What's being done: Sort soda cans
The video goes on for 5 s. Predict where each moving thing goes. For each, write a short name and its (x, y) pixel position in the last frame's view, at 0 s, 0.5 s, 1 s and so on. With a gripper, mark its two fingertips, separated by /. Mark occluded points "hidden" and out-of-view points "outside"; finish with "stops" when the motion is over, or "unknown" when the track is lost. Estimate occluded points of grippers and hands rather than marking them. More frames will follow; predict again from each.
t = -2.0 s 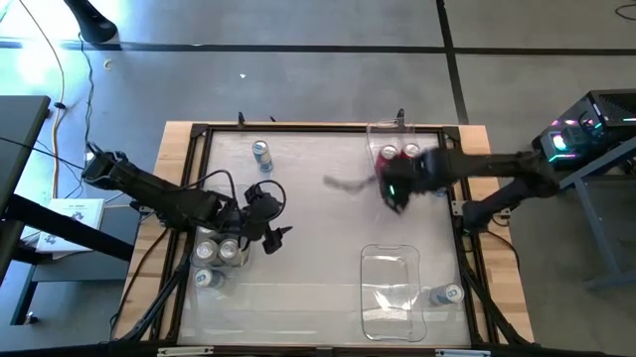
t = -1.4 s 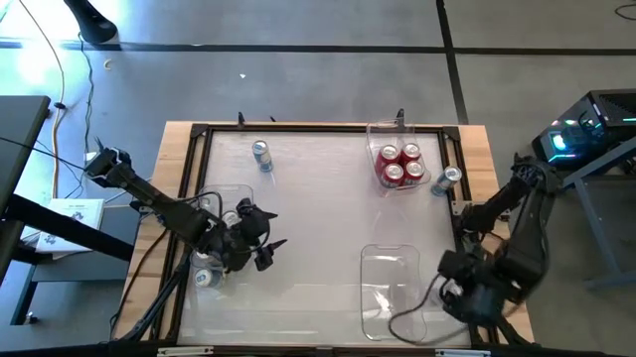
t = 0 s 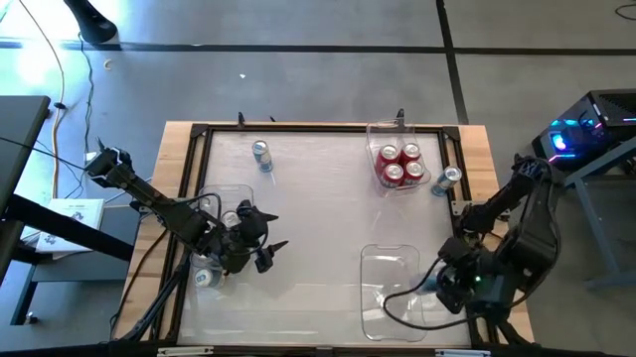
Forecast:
slim blue and silver can: (432, 284) hidden hidden hidden (409, 325) stops
slim blue and silver can: (445, 180) (445, 180) (445, 180) (445, 180) (445, 180) (445, 180) (445, 180) (445, 180) (445, 180) (426, 191) (404, 224)
robot's right gripper: (435, 286)/(444, 274) (415, 318)/(423, 304) (409, 329)/(418, 312) (409, 331)/(419, 310) (395, 257)/(406, 237) (419, 191)/(434, 178) (445, 181)/(462, 169) (444, 186)/(460, 174) (443, 182)/(455, 173) (435, 188)/(448, 182) (420, 217)/(431, 208)

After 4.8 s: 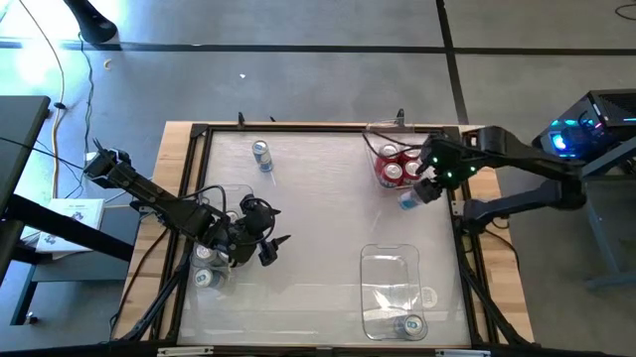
slim blue and silver can: (414, 197) (394, 250) hidden hidden hidden hidden (387, 326) stops
slim blue and silver can: (262, 156) (262, 156) (262, 156) (262, 156) (262, 156) (262, 156) (262, 156) (262, 156) (262, 156) (272, 169) (321, 224)
robot's left gripper: (281, 212)/(291, 235) (281, 212)/(291, 234) (281, 212)/(291, 234) (281, 211)/(291, 234) (281, 212)/(291, 235) (283, 210)/(291, 235) (280, 172)/(289, 194) (250, 142)/(265, 155) (258, 144)/(271, 157) (267, 161)/(275, 169) (316, 214)/(320, 226)
robot's right gripper: (423, 197)/(435, 190) (399, 266)/(407, 253) (391, 323)/(398, 306) (394, 331)/(401, 309) (391, 331)/(398, 306) (378, 295)/(384, 270) (324, 274)/(327, 249) (314, 259)/(316, 235) (316, 261)/(318, 237) (342, 258)/(346, 232) (351, 262)/(357, 237)

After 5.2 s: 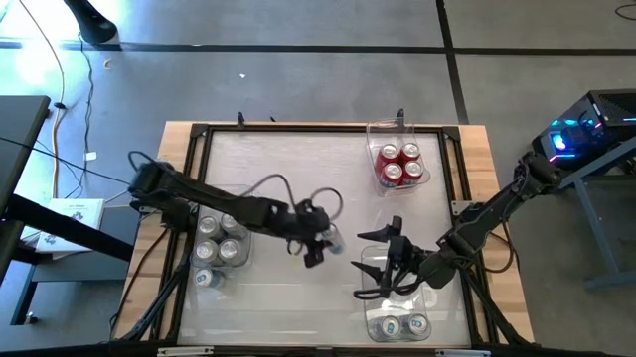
slim blue and silver can: (332, 238) (335, 247) (336, 249) (336, 249) (337, 249) (346, 254) (403, 273) (410, 291) (412, 296) stops
robot's left gripper: (328, 228)/(331, 241) (332, 236)/(335, 250) (333, 237)/(335, 259) (309, 225)/(312, 248) (298, 221)/(305, 242) (296, 218)/(303, 240) stops
robot's right gripper: (351, 262)/(357, 237) (352, 261)/(359, 237) (350, 261)/(357, 238) (332, 255)/(340, 235) (330, 255)/(336, 238) (341, 260)/(342, 243) (398, 276)/(401, 260) (407, 292)/(409, 278) (410, 301)/(414, 286) stops

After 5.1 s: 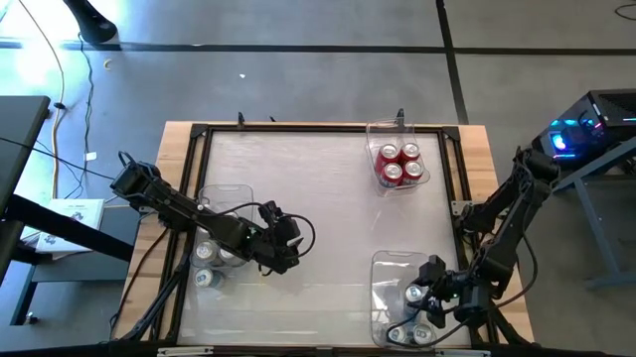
slim blue and silver can: (412, 300) (413, 302) (413, 303) (412, 303) (405, 298) (402, 287) (402, 286) (403, 291) hidden hidden hidden
robot's left gripper: (294, 216)/(302, 237) (293, 216)/(302, 237) (297, 218)/(305, 239) (317, 219)/(323, 242) (316, 219)/(322, 242) stops
robot's right gripper: (409, 304)/(411, 287) (409, 306)/(411, 289) (410, 311)/(412, 293) (408, 309)/(410, 290) (406, 307)/(408, 288) (404, 306)/(405, 289) (387, 291)/(393, 274) (394, 278)/(404, 263) (390, 283)/(402, 268) (384, 277)/(393, 266) (380, 277)/(388, 265)

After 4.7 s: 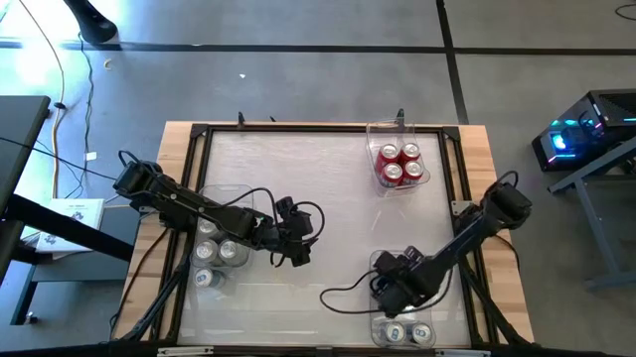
slim blue and silver can: hidden hidden (394, 283) (391, 283) (389, 282) (386, 284) (387, 283) (386, 283) (383, 285) stops
robot's left gripper: (311, 216)/(317, 238) (328, 227)/(330, 251) (375, 263)/(363, 289) (396, 276)/(379, 292) (398, 272)/(380, 288) (394, 274)/(375, 288) (392, 278)/(379, 288) (392, 275)/(378, 285) (387, 275)/(373, 284) (384, 288)/(369, 296) (388, 281)/(372, 288)
robot's right gripper: (383, 277)/(392, 267) (385, 283)/(391, 270) (388, 287)/(394, 272) (388, 289)/(394, 275) (383, 287)/(388, 272) (380, 290)/(384, 274) (380, 291)/(385, 274) (387, 288)/(392, 269) (388, 290)/(394, 270) (407, 296)/(413, 274) (408, 285)/(415, 264)

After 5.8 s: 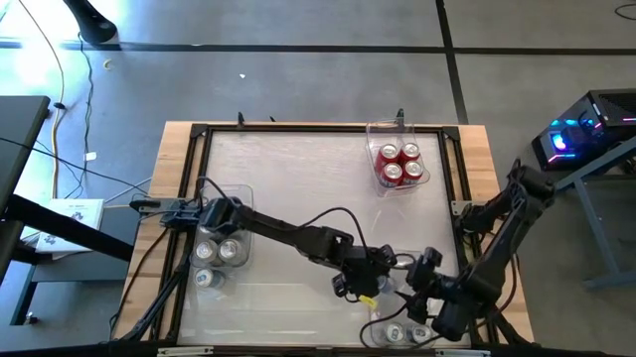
slim blue and silver can: (385, 285) (390, 281) (393, 280) (393, 279) (390, 283) (390, 286) (390, 288) (393, 278) (384, 263) (368, 248) (351, 233)
robot's left gripper: (388, 274)/(372, 284) (390, 270)/(374, 281) (393, 264)/(379, 278) (397, 259)/(381, 277) (392, 257)/(374, 276) (381, 240)/(365, 261) (379, 226)/(366, 248) (351, 202)/(345, 226) (353, 235)/(346, 256) (357, 255)/(350, 276) (355, 223)/(352, 243)
robot's right gripper: (396, 290)/(403, 268) (386, 293)/(393, 271) (386, 291)/(393, 269) (386, 291)/(393, 270) (389, 293)/(396, 272) (403, 295)/(407, 277) (403, 294)/(406, 278) (406, 285)/(409, 272) (409, 282)/(413, 268) (386, 265)/(390, 252) (367, 246)/(371, 234)

